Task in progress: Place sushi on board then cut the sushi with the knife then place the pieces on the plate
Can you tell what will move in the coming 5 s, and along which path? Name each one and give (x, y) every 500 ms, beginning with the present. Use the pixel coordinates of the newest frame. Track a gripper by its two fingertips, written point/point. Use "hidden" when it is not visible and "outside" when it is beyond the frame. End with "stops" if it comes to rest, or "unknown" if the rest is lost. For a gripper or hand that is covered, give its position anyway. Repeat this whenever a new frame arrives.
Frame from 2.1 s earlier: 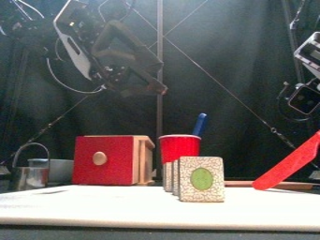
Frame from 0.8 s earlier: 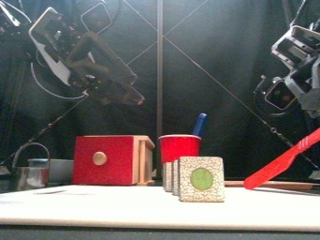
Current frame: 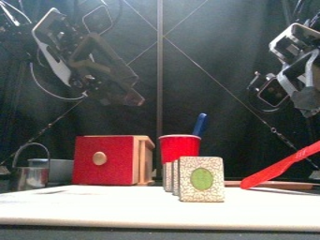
red plastic knife: (284, 165) (286, 194) stops
robot's left gripper: (132, 92)/(120, 69) (132, 91)/(120, 69) (136, 90)/(126, 67) (139, 91)/(132, 70) (143, 87)/(138, 67) (136, 81)/(131, 61) (121, 81)/(115, 61) (119, 84)/(114, 65) stops
robot's right gripper: (301, 103)/outside (276, 92)/(300, 121) (231, 80)/(236, 106) (206, 60)/(209, 84) (242, 45)/(238, 71) (203, 91)/(201, 107) (178, 125)/(179, 135) (172, 139)/(174, 145) (175, 148)/(177, 153) (178, 156)/(180, 160) (180, 159)/(181, 161)

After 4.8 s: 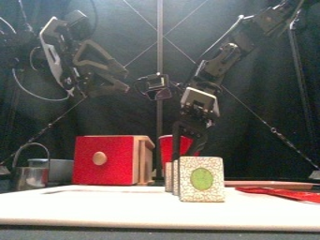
sushi piece with green centre: hidden (217, 141) (242, 147) (251, 152) (236, 154) (231, 164) (223, 175) stops
robot's left gripper: (119, 84)/(115, 65) (119, 85)/(115, 65) (119, 85)/(115, 66) (119, 84)/(115, 65) (119, 84)/(114, 64) (117, 86)/(111, 67) (112, 88)/(104, 69) (109, 90)/(101, 71) (109, 94)/(103, 74) (109, 96)/(104, 77) (111, 95)/(106, 75)
robot's right gripper: (178, 158)/(180, 162) (191, 136)/(192, 141) (246, 128)/(244, 136) (233, 135)/(239, 142) (230, 142)/(242, 149) (229, 156)/(242, 161) (217, 161)/(236, 166) (220, 155)/(242, 161) (240, 114)/(256, 129) (218, 90)/(221, 107) (188, 115)/(185, 129)

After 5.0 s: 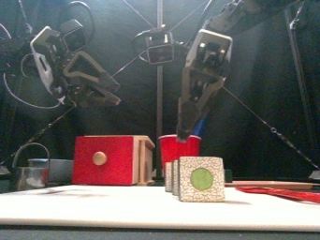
sushi piece with red centre: (180, 177) (180, 177) (181, 177) hidden (258, 135) (248, 155) (241, 168) (237, 174) stops
robot's left gripper: (111, 95)/(106, 75) (110, 95)/(106, 76) (109, 98)/(105, 79) (109, 99)/(105, 80) (107, 101)/(103, 82) (107, 103)/(102, 84) (105, 104)/(101, 85) (103, 106)/(98, 88) (103, 106)/(98, 88) (108, 103)/(105, 85) (110, 101)/(107, 83)
robot's right gripper: (188, 115)/(185, 129) (178, 141)/(177, 150) (180, 152)/(179, 158) (195, 150)/(193, 155) (248, 118)/(246, 127) (245, 141)/(256, 145) (233, 159)/(245, 162) (229, 159)/(247, 163) (234, 127)/(248, 134) (234, 97)/(241, 115) (198, 119)/(195, 132)

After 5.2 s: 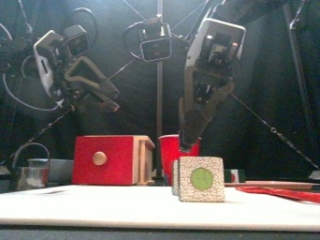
sushi piece with red centre: (190, 178) (190, 178) (207, 170) (265, 153) (260, 154) (252, 165) (249, 172) (249, 176) stops
robot's left gripper: (110, 102)/(107, 83) (110, 104)/(108, 85) (110, 103)/(109, 84) (112, 102)/(110, 83) (113, 103)/(112, 84) (115, 101)/(115, 82) stops
robot's right gripper: (191, 122)/(186, 136) (193, 155)/(189, 161) (195, 147)/(193, 153) (263, 135)/(263, 142) (258, 146)/(265, 150) (251, 159)/(261, 162) (242, 163)/(256, 167) (245, 161)/(260, 166) (232, 96)/(240, 115) (192, 101)/(193, 124) (192, 112)/(193, 134)

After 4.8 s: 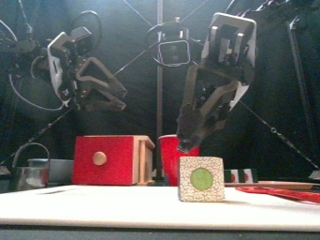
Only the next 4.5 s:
sushi piece with green centre: (202, 179) (202, 179) (202, 179) (219, 162) (246, 146) (272, 145) (270, 163) (262, 174) (260, 176) (259, 176)
robot's left gripper: (116, 101)/(115, 83) (116, 101)/(115, 83) (116, 101)/(115, 83) (116, 101)/(115, 83) (115, 101)/(115, 82) (115, 100)/(115, 82) (115, 101)/(115, 83) (116, 94)/(115, 75) (118, 92)/(117, 72) (123, 90)/(124, 69)
robot's right gripper: (190, 115)/(190, 136) (200, 109)/(200, 135) (199, 127)/(199, 151) (202, 154)/(200, 165) (240, 126)/(238, 137) (274, 137)/(281, 144) (265, 156)/(278, 160) (252, 166)/(269, 171) (255, 143)/(271, 148) (262, 72)/(258, 100)

